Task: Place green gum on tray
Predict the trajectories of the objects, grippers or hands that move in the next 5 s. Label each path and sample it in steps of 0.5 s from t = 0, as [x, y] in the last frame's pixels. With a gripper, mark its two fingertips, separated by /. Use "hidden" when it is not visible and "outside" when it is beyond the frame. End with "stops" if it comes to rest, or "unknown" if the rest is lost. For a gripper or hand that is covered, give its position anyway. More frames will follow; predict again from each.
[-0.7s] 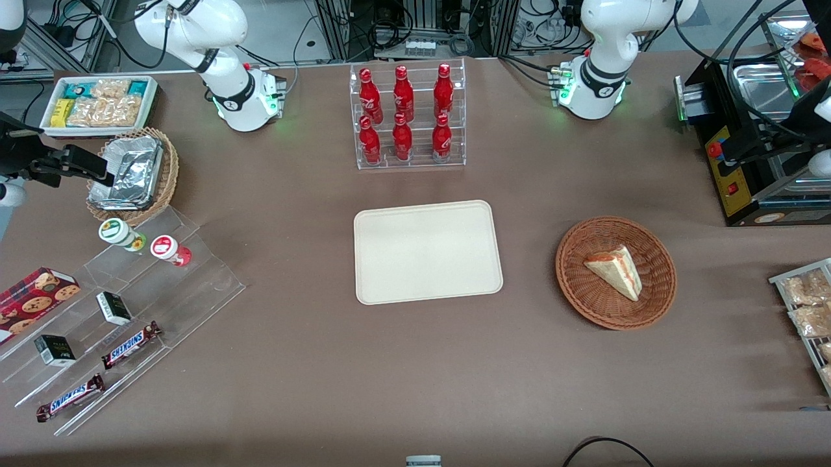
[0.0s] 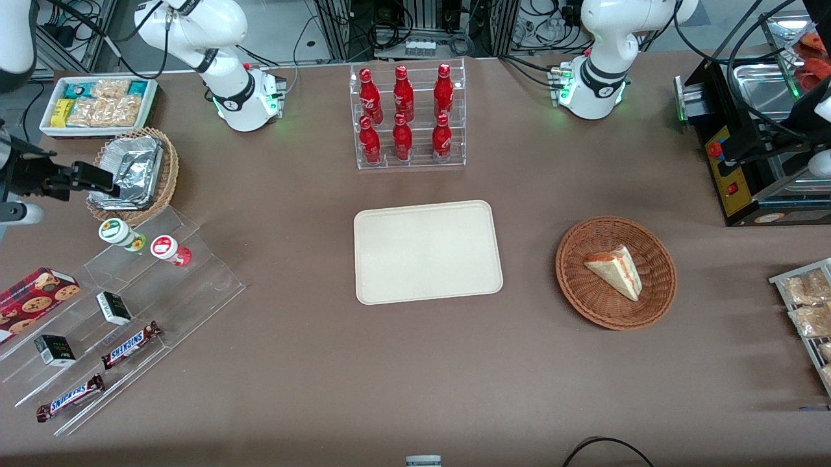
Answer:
green gum bottle: [121, 233] [121, 233] [121, 233] [121, 233] [121, 233] [121, 233] [122, 234] [124, 235] [132, 231] [177, 221] [262, 222]
gripper: [71, 197]/[117, 193] [67, 226]/[112, 208] [70, 230]/[112, 209] [82, 235]/[121, 215] [88, 239]/[126, 219] [93, 239]/[130, 220] [95, 243]/[131, 224] [106, 241]/[128, 229] [113, 237]/[136, 223] [149, 226]/[174, 213] [246, 220]/[270, 211]

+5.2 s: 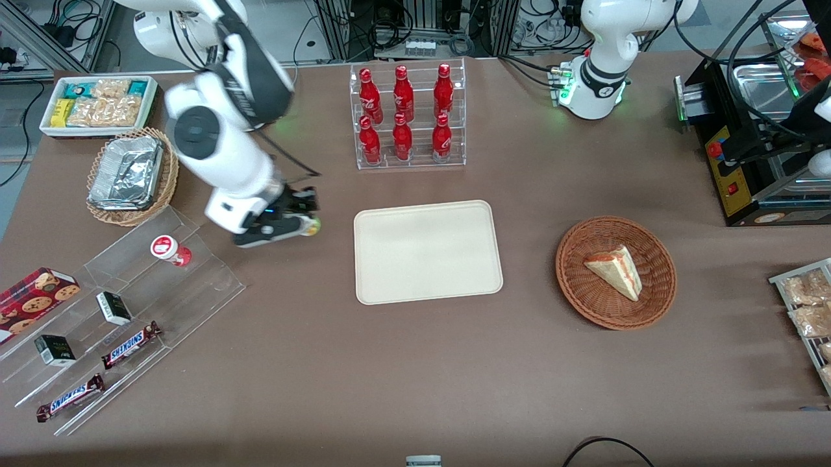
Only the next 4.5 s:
green gum bottle: [303, 224] [361, 231] [420, 237] [423, 237] hidden [423, 237] stops
gripper: [288, 222]/[312, 216] [374, 231]/[397, 229] [413, 232]/[434, 232] [414, 238]/[434, 237] [406, 241]/[437, 241] [368, 246]/[406, 248] [225, 221]/[271, 221] [95, 189]/[142, 190] [46, 181]/[92, 180] [53, 177]/[101, 175]

